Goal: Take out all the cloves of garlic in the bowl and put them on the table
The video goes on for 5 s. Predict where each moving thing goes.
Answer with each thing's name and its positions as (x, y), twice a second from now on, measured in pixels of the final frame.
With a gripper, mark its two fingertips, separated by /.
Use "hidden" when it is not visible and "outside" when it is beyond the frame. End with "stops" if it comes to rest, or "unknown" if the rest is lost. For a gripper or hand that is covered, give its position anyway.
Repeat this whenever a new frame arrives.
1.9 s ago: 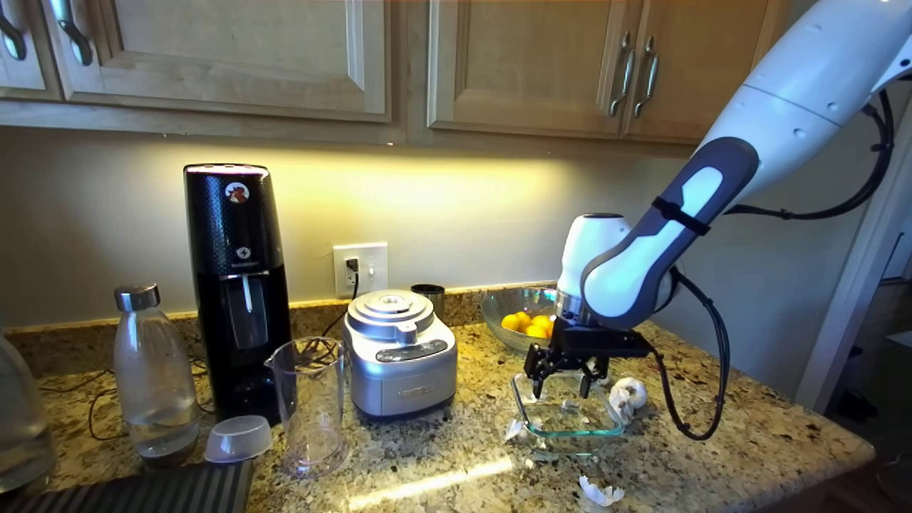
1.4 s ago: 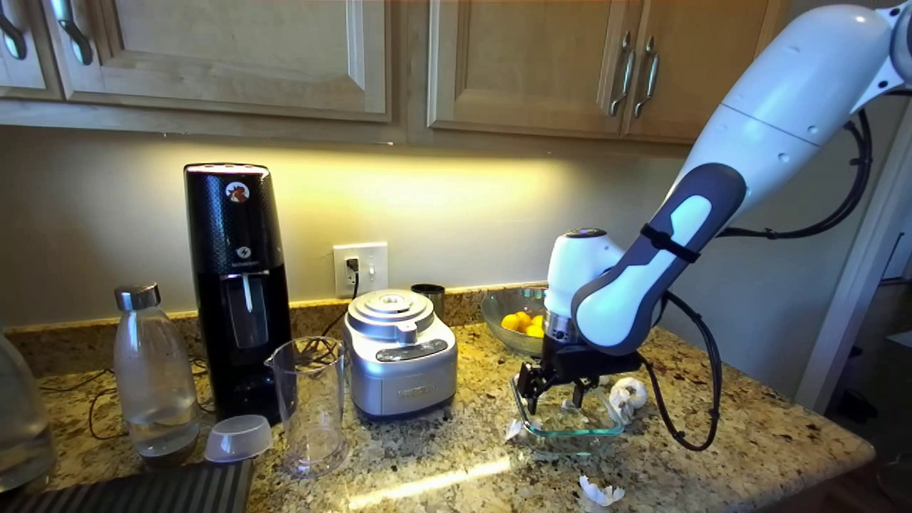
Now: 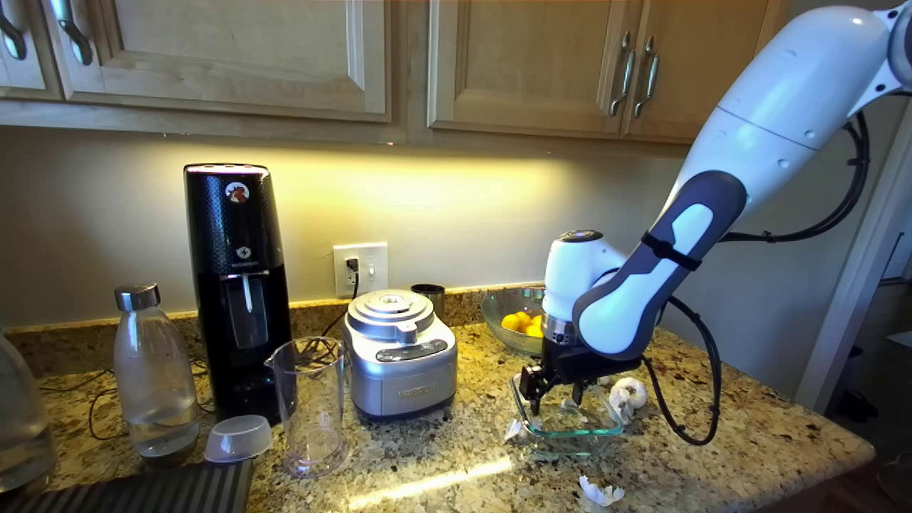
garlic clove: (569, 406) (565, 407) (558, 411) (551, 415) stops
gripper: (573, 403)/(536, 413) (571, 404)/(537, 412) (566, 413)/(533, 421) (558, 417)/(531, 422) (560, 409)/(534, 411) (553, 412)/(540, 412) (549, 412)/(546, 412) (556, 402)/(538, 402) (566, 407)/(529, 410) (573, 413)/(535, 418) (570, 415)/(538, 420)

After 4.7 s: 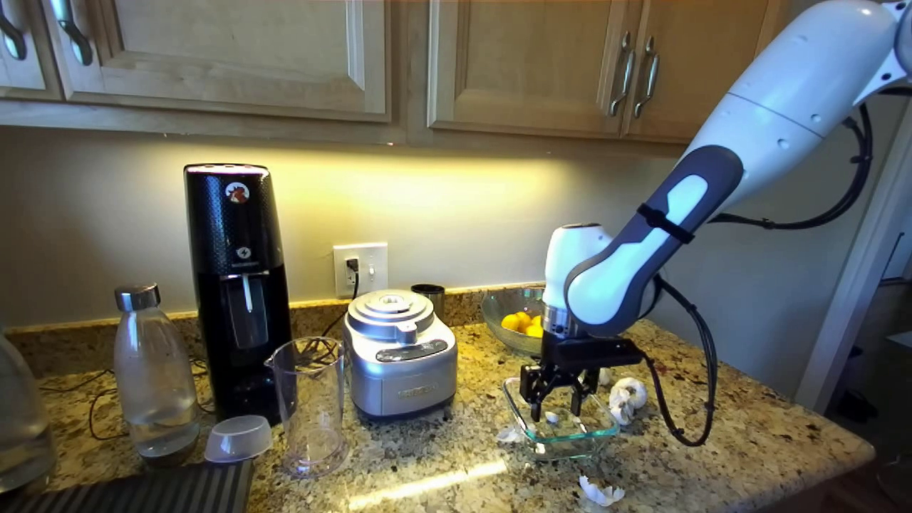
garlic clove: (551, 418) (551, 418) (552, 418) (553, 419) (555, 419) (550, 399) (566, 363) (590, 349) (598, 369) (604, 381) (603, 379)
gripper: (573, 415)/(537, 420) (569, 415)/(538, 420) (566, 417)/(540, 421) (561, 416)/(545, 420) (554, 419)/(548, 421) (545, 399)/(539, 400) (561, 362)/(555, 363) (597, 340)/(590, 340) (603, 366)/(597, 365) (603, 382)/(597, 381) (605, 365)/(580, 363)

